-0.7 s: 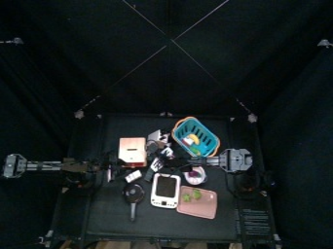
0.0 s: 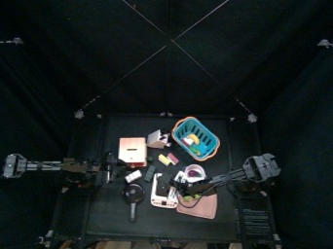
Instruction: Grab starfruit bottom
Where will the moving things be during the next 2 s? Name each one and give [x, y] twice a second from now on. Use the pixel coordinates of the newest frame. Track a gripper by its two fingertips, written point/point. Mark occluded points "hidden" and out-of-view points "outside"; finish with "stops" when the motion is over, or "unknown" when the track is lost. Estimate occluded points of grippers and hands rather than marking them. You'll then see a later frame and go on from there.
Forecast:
left gripper: [134, 169]/[133, 166] [134, 173]/[134, 168] [132, 177]/[134, 168] stops
right gripper: [173, 196]/[180, 179] [183, 205]/[189, 187] [187, 205]/[193, 189] stops

